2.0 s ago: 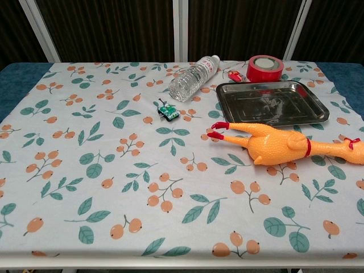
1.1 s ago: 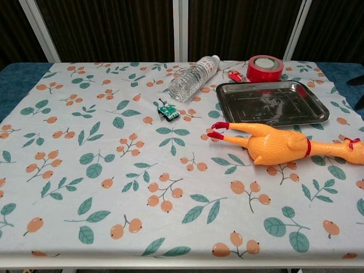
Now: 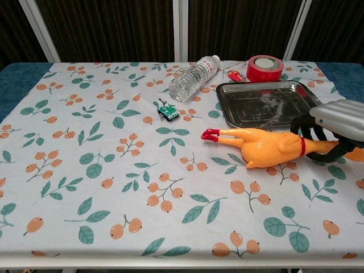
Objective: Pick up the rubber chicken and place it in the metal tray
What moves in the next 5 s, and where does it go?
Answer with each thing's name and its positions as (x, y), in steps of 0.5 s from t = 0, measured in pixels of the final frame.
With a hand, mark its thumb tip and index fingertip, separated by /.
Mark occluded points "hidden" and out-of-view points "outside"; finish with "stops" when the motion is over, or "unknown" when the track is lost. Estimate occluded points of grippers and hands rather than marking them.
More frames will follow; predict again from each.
orange rubber chicken: (282, 147) (258, 81) (172, 28) (105, 14) (101, 17) (102, 19) (105, 20) (109, 20) (112, 13) (114, 17) (114, 21)
right robot hand: (307, 155)/(293, 134) (284, 82)/(264, 61) (206, 24)/(192, 5) (141, 5)/(129, 0) (133, 15)/(121, 0) (130, 20)/(119, 4) (132, 24)/(122, 7) (139, 27)/(127, 9) (142, 31)/(131, 8) (140, 34)/(129, 11) (138, 36)/(128, 13)
left robot hand: outside outside (6, 28)/(0, 3) (63, 36)/(48, 3) (75, 44)/(60, 6) (77, 50)/(63, 9) (84, 46)/(69, 9) (87, 40)/(71, 7) (87, 33)/(71, 1) (85, 53)/(72, 7) (86, 63)/(76, 12)

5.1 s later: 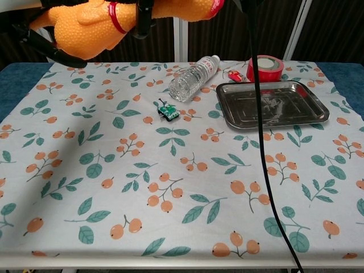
orange rubber chicken: (114, 22) (114, 24) (114, 23) (120, 18) (127, 28) (115, 30) (117, 32) (126, 32) (184, 38) (254, 59) (276, 73)
right robot hand: (138, 36)/(127, 14) (141, 40)/(130, 17) (145, 42)/(134, 18) (156, 42)/(143, 19) (156, 45)/(143, 24) (142, 49)/(131, 28) (146, 51)/(135, 31) (160, 49)/(148, 29) (208, 45)/(196, 25) (273, 66)/(267, 47) (293, 83)/(285, 66)
left robot hand: (86, 64)/(77, 13) (89, 51)/(74, 11) (85, 52)/(68, 11) (81, 45)/(58, 8) (74, 67)/(56, 25) (86, 65)/(78, 15) (90, 54)/(73, 16) (82, 54)/(64, 15) (59, 45)/(32, 12) (27, 54)/(0, 20) (18, 54)/(0, 23)

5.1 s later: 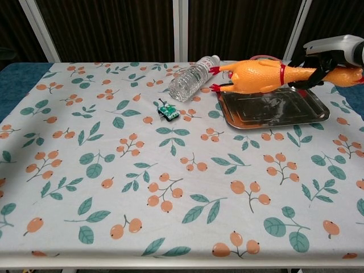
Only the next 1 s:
orange rubber chicken: (280, 76) (280, 95) (276, 105)
right robot hand: (297, 86)/(288, 69) (314, 101)/(290, 71) (335, 84)/(312, 41)

